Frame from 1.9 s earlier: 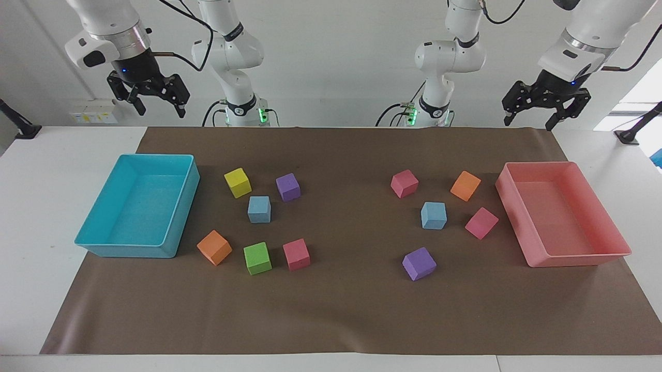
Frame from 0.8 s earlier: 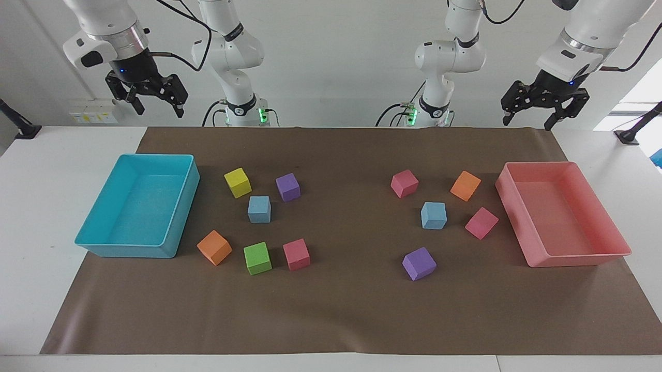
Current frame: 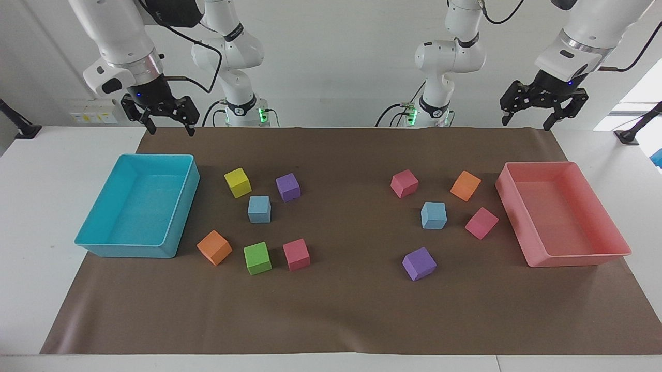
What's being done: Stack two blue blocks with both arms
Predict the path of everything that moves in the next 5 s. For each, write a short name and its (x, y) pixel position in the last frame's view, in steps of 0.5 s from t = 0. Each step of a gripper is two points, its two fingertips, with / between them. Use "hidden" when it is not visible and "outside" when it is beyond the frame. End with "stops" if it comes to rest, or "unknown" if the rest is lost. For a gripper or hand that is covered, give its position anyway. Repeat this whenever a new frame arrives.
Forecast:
blue block: (260, 209) (260, 209) (260, 209) (260, 209) (260, 209) (260, 209) (260, 209) (255, 211) (247, 185) (264, 180) (311, 193)
robot's right gripper: (154, 131)/(190, 133) (183, 169)/(217, 169) (217, 198)/(249, 197) (235, 206)/(264, 205) (244, 211)/(271, 210) (244, 213)/(271, 211) (248, 215)/(268, 214) (249, 216)/(265, 215) (240, 189)/(259, 188) (256, 183)/(275, 181) (301, 197)/(320, 196)

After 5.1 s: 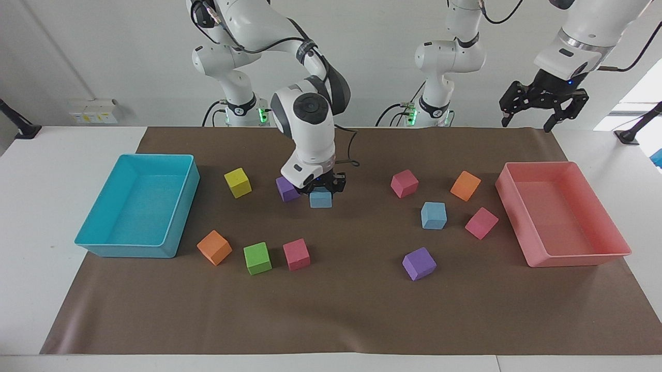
blue block: (321, 195) (333, 197) (352, 200) stops
robot's left gripper: (508, 124)/(547, 128) (508, 125)/(547, 130) (506, 128)/(545, 132) (503, 138)/(542, 143) (491, 157)/(529, 161) (470, 172)/(508, 176) (450, 191)/(484, 195) (432, 203)/(463, 207) (426, 210)/(455, 214) (424, 216)/(452, 220) (422, 216)/(449, 220)
robot's right gripper: (309, 198)/(327, 198) (339, 204)/(356, 203) (342, 206)/(358, 205) (342, 204)/(358, 205) (339, 204)/(355, 205) (334, 203)/(359, 204) (334, 196)/(362, 196) (308, 187)/(339, 189) (311, 190)/(333, 187) (312, 193)/(318, 190) (316, 193)/(316, 193)

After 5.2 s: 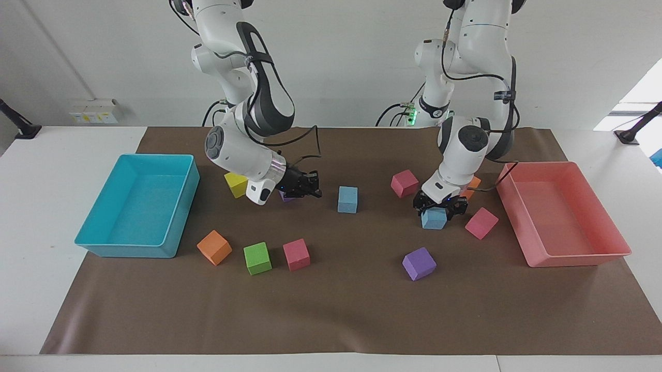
blue block: (433, 215) (434, 215) (435, 215) (431, 207) (411, 187) (376, 180) (358, 184) (352, 188) stops
robot's left gripper: (421, 216)/(449, 219) (422, 216)/(448, 219) (426, 218)/(443, 220) (420, 200)/(438, 202) (398, 185)/(417, 187) (363, 180)/(381, 182) (345, 187)/(363, 187) (341, 189)/(359, 190) stops

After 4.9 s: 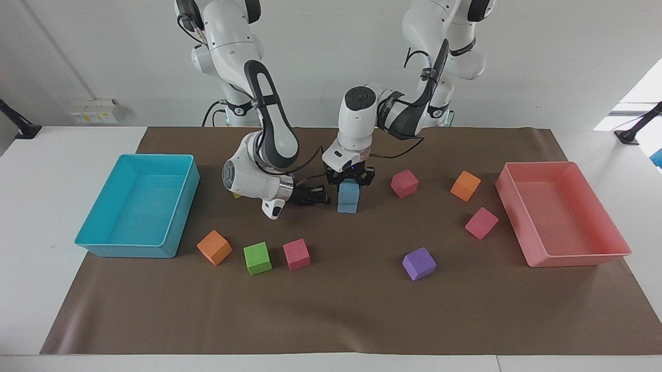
robot's left gripper: (339, 192)/(356, 192) (339, 192)/(356, 193) (340, 192)/(357, 193) (336, 191)/(361, 191) (334, 190)/(362, 191) (335, 182)/(364, 183) (368, 166)/(399, 168) (428, 162)/(461, 166) (479, 137)/(517, 142) (496, 120)/(536, 124) (505, 123)/(545, 127)
robot's right gripper: (329, 203)/(329, 203) (329, 203)/(329, 203) (329, 203)/(329, 203) (329, 203)/(329, 203) (329, 203)/(329, 203) (322, 206)/(322, 206) (310, 205)/(318, 201) (279, 204)/(302, 194) (239, 200)/(267, 192) (189, 184)/(223, 178) (155, 151)/(192, 148)

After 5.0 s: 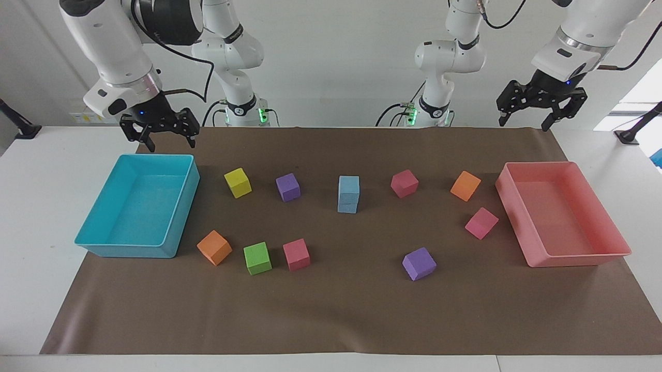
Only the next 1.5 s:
robot's right gripper: (155, 150)/(192, 147) (139, 121)/(179, 119) (135, 93)/(176, 91) (141, 98)/(181, 96)

